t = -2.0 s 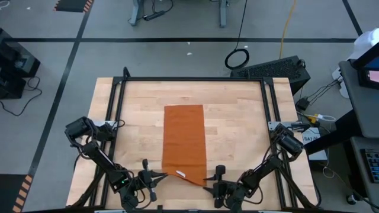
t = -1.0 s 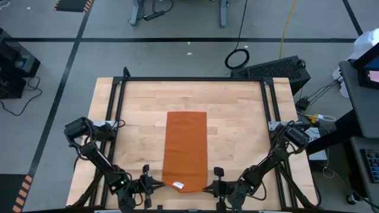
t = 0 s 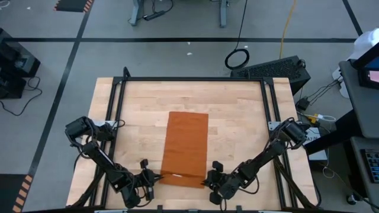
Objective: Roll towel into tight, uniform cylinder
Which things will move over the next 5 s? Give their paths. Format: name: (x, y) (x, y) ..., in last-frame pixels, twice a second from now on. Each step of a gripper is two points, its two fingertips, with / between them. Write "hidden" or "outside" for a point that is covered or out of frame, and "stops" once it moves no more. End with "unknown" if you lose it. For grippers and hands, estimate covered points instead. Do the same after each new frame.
robot's left gripper: (163, 177)/(163, 177) (165, 174)/(165, 175) (165, 174)/(165, 175) (164, 174)/(165, 175) (161, 174)/(162, 181) (158, 181)/(157, 193) (163, 178)/(162, 191) (164, 178)/(164, 186) (164, 182)/(164, 182) (162, 187)/(162, 187) (164, 183)/(164, 184)
robot's right gripper: (201, 183)/(201, 183) (201, 182)/(202, 179) (202, 189)/(202, 181) (199, 189)/(200, 179) (199, 186)/(200, 180) (200, 186)/(200, 181) (200, 186)/(200, 181) (200, 187)/(201, 182) (200, 189)/(200, 186) (199, 193)/(199, 192) (202, 193)/(202, 191)

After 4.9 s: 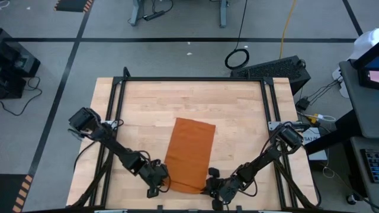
orange towel: (189, 156) (193, 153) (197, 147) (197, 148) (197, 148) (198, 147) (198, 147) (199, 148) (203, 147) stops
robot's left gripper: (163, 185)/(163, 185) (170, 175)/(170, 175) (174, 171)/(174, 171) (175, 170)/(175, 170) (175, 170)/(175, 171) (173, 171)/(173, 172) (174, 173)/(173, 183) (177, 179)/(175, 189) (180, 173)/(179, 179) (178, 171)/(176, 181) (180, 171)/(179, 177)
robot's right gripper: (201, 193)/(201, 192) (205, 192)/(205, 187) (201, 195)/(202, 186) (203, 190)/(205, 181) (204, 185)/(205, 182) (206, 184)/(206, 184) (208, 182)/(208, 182) (208, 183)/(208, 183) stops

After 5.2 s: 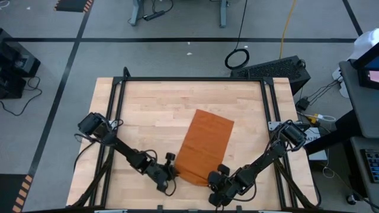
robot's left gripper: (179, 173)/(178, 174) (177, 171)/(177, 172) (179, 167)/(179, 167) (179, 167)/(179, 167) (178, 163)/(177, 170) (174, 173)/(171, 182) (175, 171)/(172, 177) (177, 167)/(175, 172) (178, 165)/(176, 170) (178, 167)/(174, 175) (179, 166)/(178, 170)
robot's right gripper: (208, 186)/(208, 185) (208, 187)/(208, 181) (204, 186)/(206, 178) (205, 182)/(206, 179) (206, 187)/(206, 187) stops

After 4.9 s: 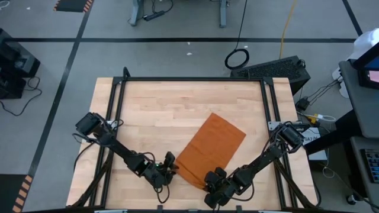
robot's left gripper: (179, 167)/(177, 172) (177, 169)/(176, 169) (177, 171)/(177, 171) (179, 173)/(179, 173) (180, 173)/(180, 173) (180, 173)/(180, 173) (181, 172)/(181, 174) (182, 159)/(179, 167) (186, 174)/(182, 183) (188, 169)/(186, 175) (178, 161)/(178, 162)
robot's right gripper: (205, 189)/(205, 189) (206, 191)/(206, 190) (208, 193)/(209, 187) (208, 197)/(209, 190) (206, 193)/(208, 186) (207, 192)/(209, 186) (209, 190)/(210, 190) (214, 190)/(214, 190) (216, 184)/(216, 184) (215, 184)/(215, 184) (211, 178)/(211, 177)

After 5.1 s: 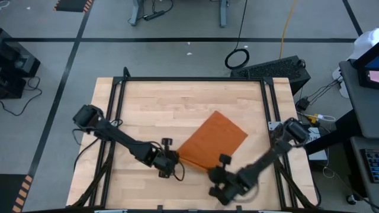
orange towel: (211, 143) (199, 149) (200, 155) (201, 162) (205, 158) (206, 156) stops
robot's left gripper: (174, 157)/(174, 157) (168, 171)/(168, 171) (172, 189)/(172, 189) (174, 185)/(174, 185) (178, 179)/(178, 179) (178, 179)/(178, 179) (178, 178)/(178, 179) (183, 172)/(183, 177) (179, 165)/(178, 172) (179, 176)/(177, 183) (182, 173)/(178, 184)
robot's right gripper: (208, 171)/(208, 171) (202, 181)/(202, 181) (209, 203)/(209, 203) (213, 198)/(213, 197) (215, 207)/(216, 198) (206, 195)/(207, 187) (210, 194)/(211, 186) (212, 195)/(213, 191) stops

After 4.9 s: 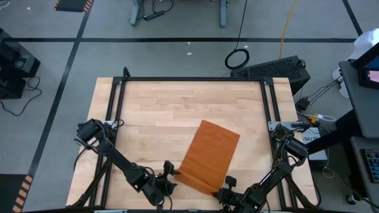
orange towel: (208, 157) (208, 157) (209, 158) (210, 158) (211, 157) (211, 157) (208, 144) (193, 132) (189, 131) stops
robot's left gripper: (181, 173)/(177, 185) (183, 172)/(179, 182) (184, 174)/(180, 180) (182, 174)/(182, 175) (183, 172)/(182, 172) (183, 171)/(183, 172) (178, 155)/(178, 155) (172, 150)/(173, 150) (173, 154)/(173, 154) (173, 154)/(173, 154) (170, 152)/(171, 155)
robot's right gripper: (213, 195)/(213, 194) (213, 195)/(213, 194) (213, 195)/(213, 194) (214, 204)/(215, 197) (208, 202)/(211, 189) (210, 198)/(214, 186) (206, 177)/(210, 167) (206, 168)/(209, 160) (204, 165)/(207, 156) (202, 162)/(204, 153) (202, 163)/(203, 158)

